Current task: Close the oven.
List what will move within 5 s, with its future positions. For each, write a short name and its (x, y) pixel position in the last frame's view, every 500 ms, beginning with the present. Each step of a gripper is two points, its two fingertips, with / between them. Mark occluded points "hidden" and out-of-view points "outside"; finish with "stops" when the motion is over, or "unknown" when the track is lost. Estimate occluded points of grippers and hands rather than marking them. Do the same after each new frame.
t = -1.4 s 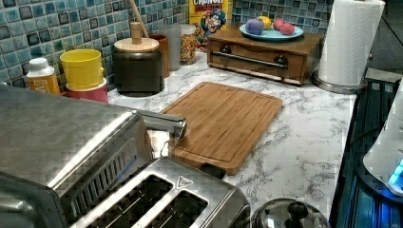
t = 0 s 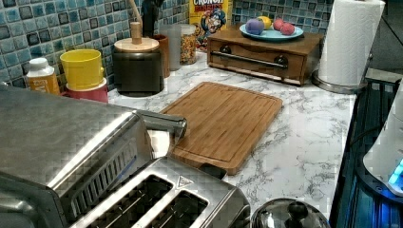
toaster oven door with handle: (120, 135) (120, 135) (120, 135) (120, 135) (120, 135) (120, 135) (120, 135) (120, 135) (118, 130) (108, 121) (91, 117)
black robot gripper: (150, 36)/(147, 35) (156, 87)/(153, 86) (148, 100)/(145, 98) (142, 103)/(139, 102) (138, 109)/(135, 107) (136, 113)/(133, 111) (136, 116)/(133, 114) (137, 117)/(134, 115) (136, 112)/(133, 110) (117, 97)/(114, 95) (84, 96)/(79, 95)

